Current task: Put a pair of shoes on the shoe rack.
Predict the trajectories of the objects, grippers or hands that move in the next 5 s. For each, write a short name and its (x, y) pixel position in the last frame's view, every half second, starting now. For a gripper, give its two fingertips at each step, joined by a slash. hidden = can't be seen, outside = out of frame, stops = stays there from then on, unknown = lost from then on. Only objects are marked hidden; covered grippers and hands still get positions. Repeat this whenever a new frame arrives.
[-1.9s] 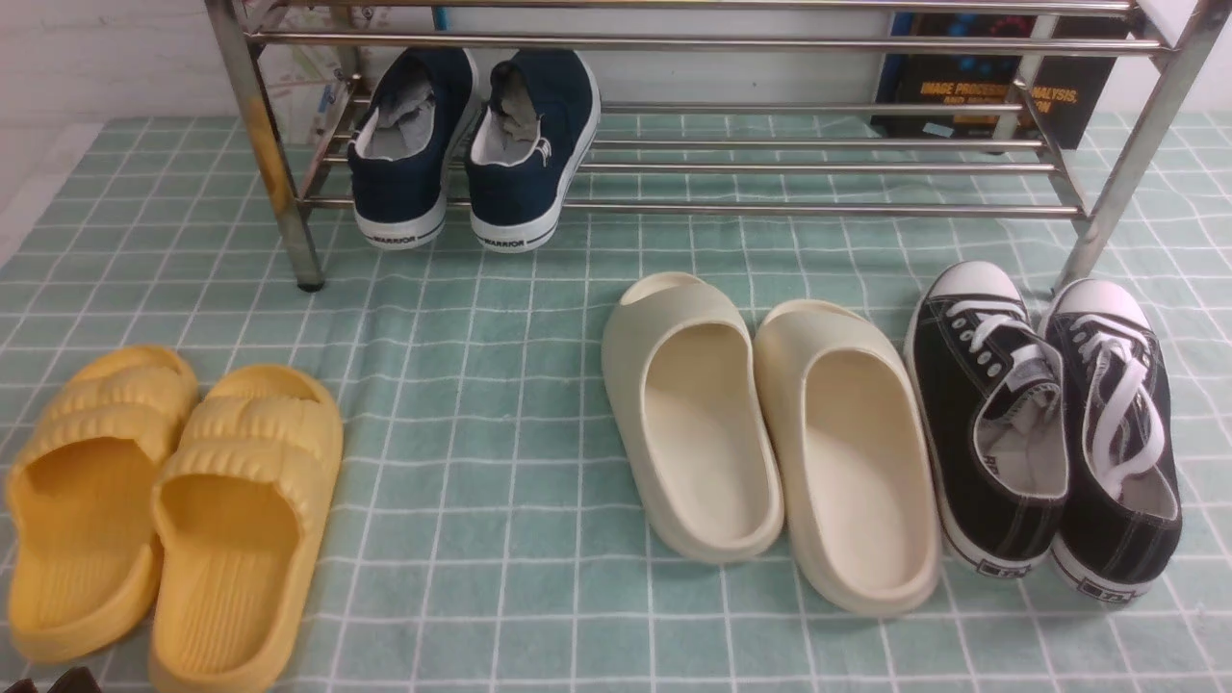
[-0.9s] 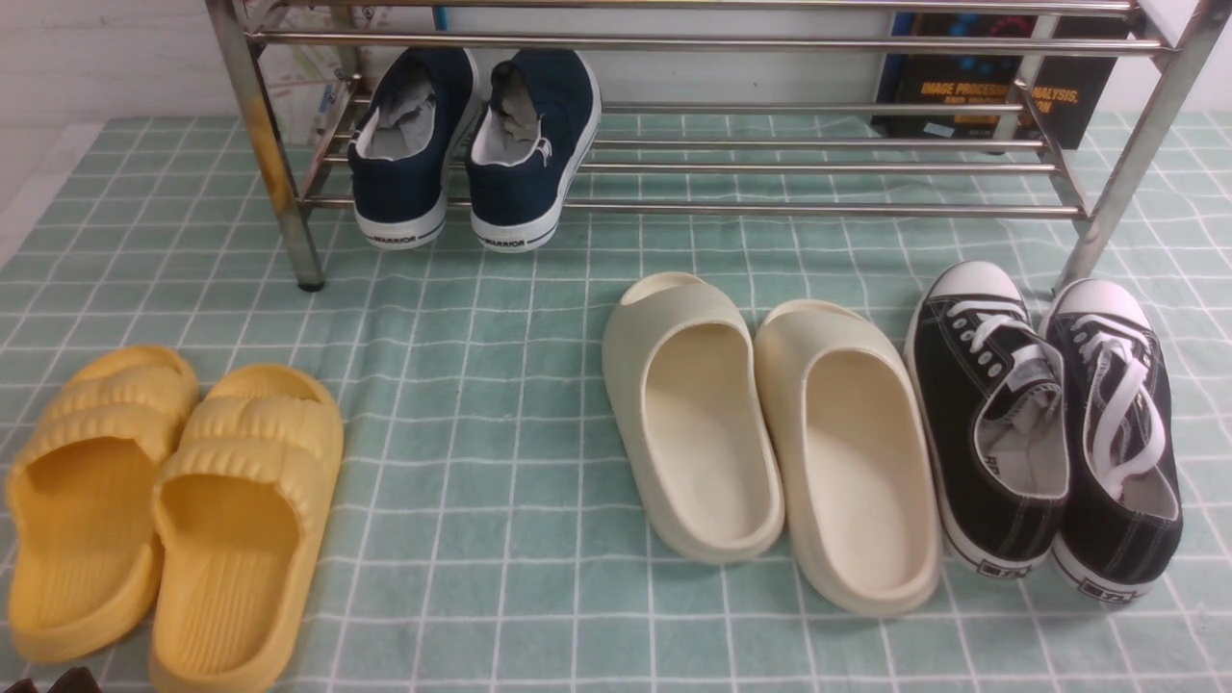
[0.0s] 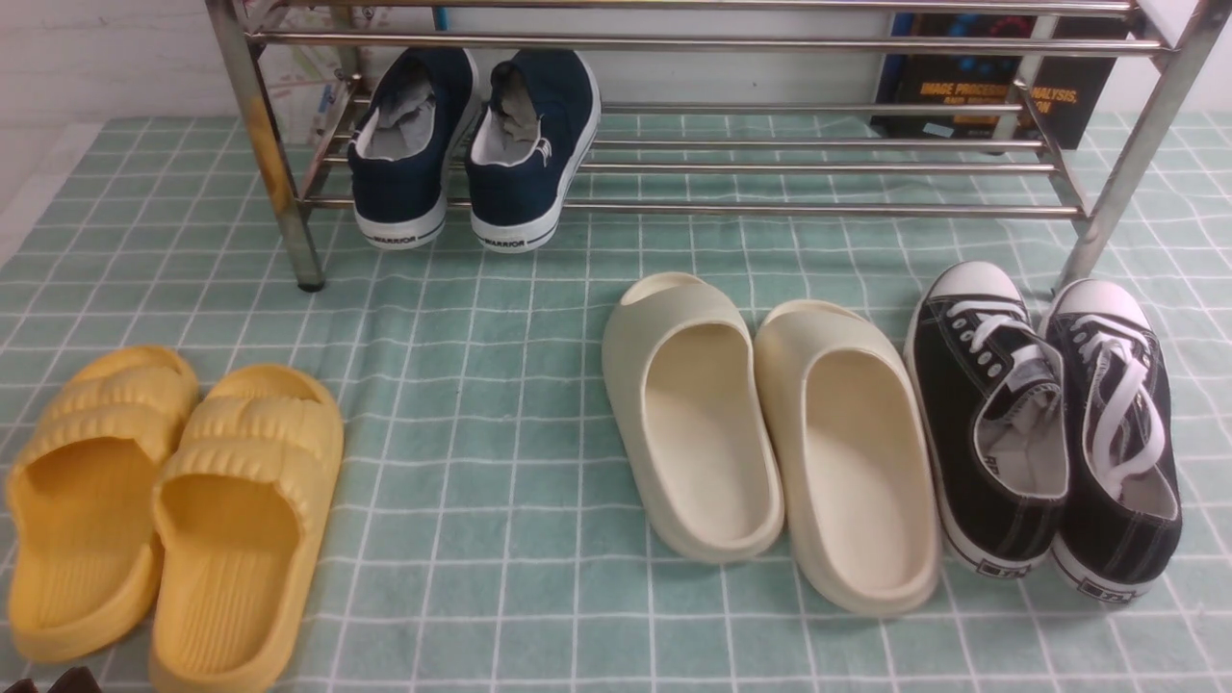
black canvas sneaker: (988, 420) (988, 420) (988, 420) (988, 420) (1001, 423) (1009, 373) (927, 268) (856, 176) (855, 169) (845, 168) (839, 167)
robot's right gripper: outside outside (1019, 444)/(1063, 431) (934, 498)/(990, 478) (987, 478)/(989, 477) (1001, 414)/(1004, 413) (918, 314)/(920, 313) (848, 212)/(851, 211) (845, 214)/(847, 212) (816, 183)/(856, 166) (826, 170)/(882, 147)

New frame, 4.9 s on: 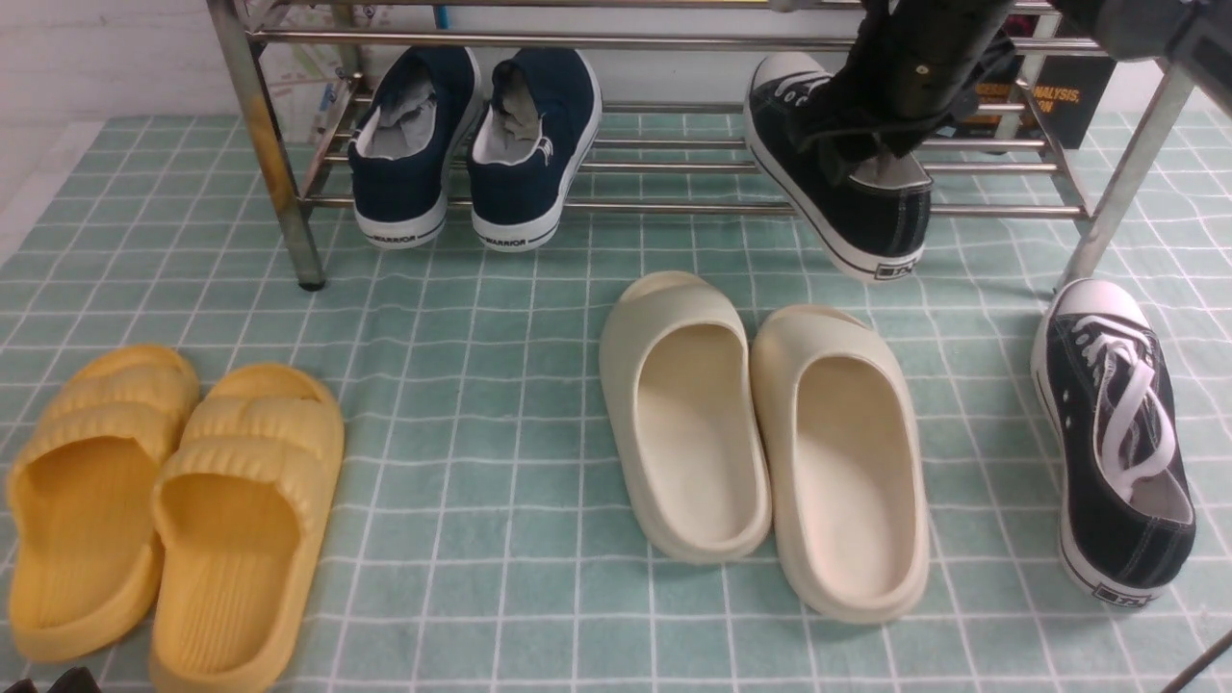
black canvas sneaker: (839, 167) (839, 167) (839, 167) (824, 158) (812, 154) (808, 154) (808, 154) (808, 154) (808, 154) (807, 146) (807, 143)
robot's right gripper: (824, 175)/(883, 152) (903, 190)/(912, 187) (919, 295)/(919, 294) (859, 253)/(859, 253) (832, 257)/(835, 256) (804, 240)/(871, 222) (869, 226)/(927, 206) (962, 260)/(981, 254) (872, 258)/(872, 258) (814, 238)/(815, 238) (801, 235)/(818, 230)

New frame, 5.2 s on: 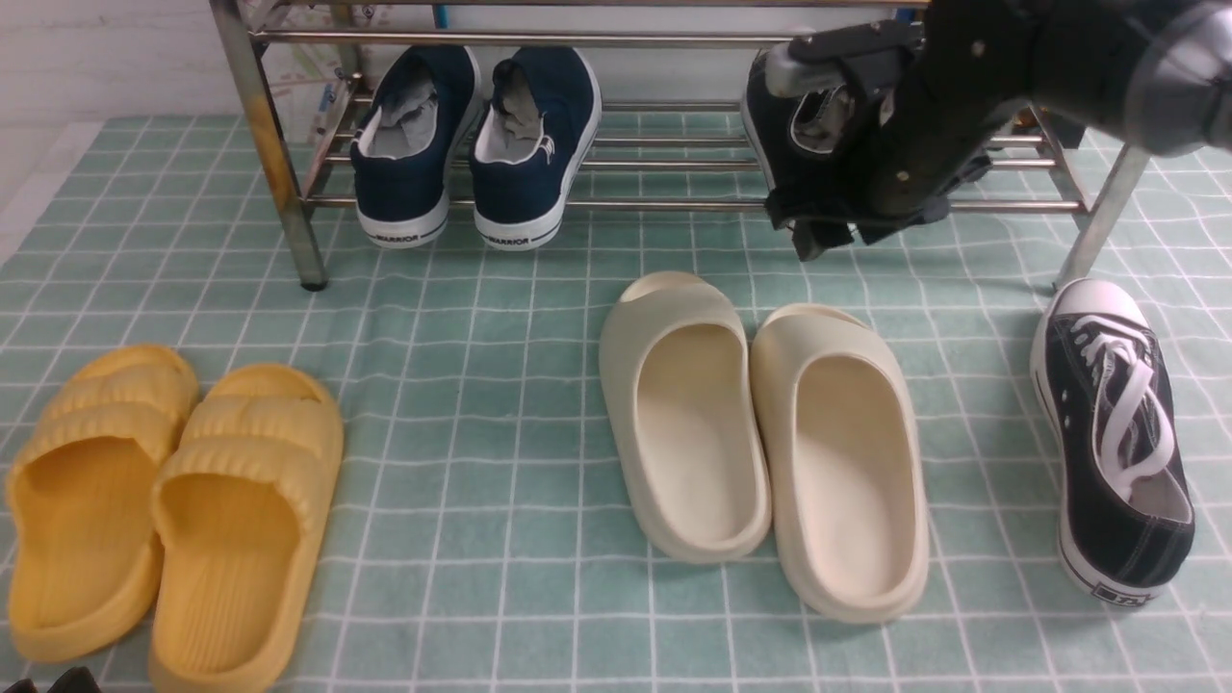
black canvas sneaker with loose laces: (1115, 443) (1115, 443) (1114, 443) (1094, 400) (1047, 293) (961, 191) (930, 171) (936, 154) stops
robot's right gripper: (797, 250)/(851, 237) (987, 302)/(1077, 282) (1028, 456)/(1107, 446) (1086, 482)/(1089, 482) (1038, 312)/(1041, 311) (949, 227)/(952, 227) (898, 211)/(901, 211) (917, 190)/(919, 189) (903, 177)/(947, 160) (890, 141)/(945, 120) (1021, 249)/(1021, 249)

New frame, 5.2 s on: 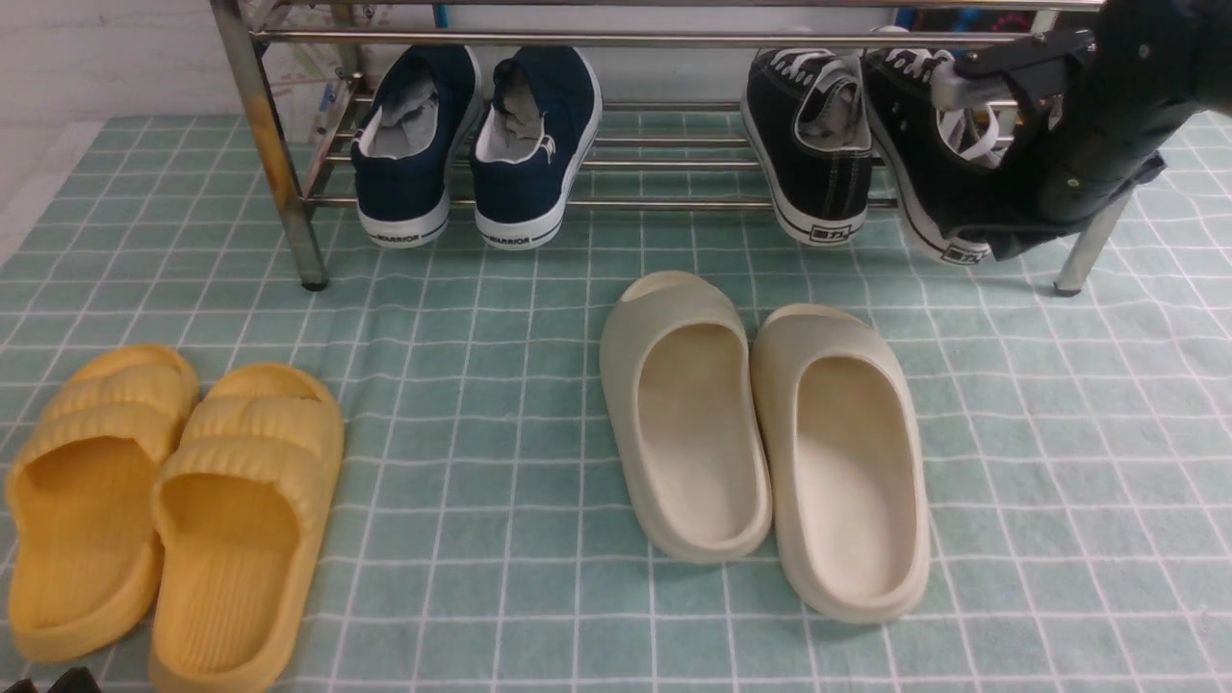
robot's right gripper: (992, 247)/(992, 247) (966, 195)/(968, 195) (947, 149)/(1018, 141) (1178, 87)/(1179, 86) outside outside outside outside outside outside outside

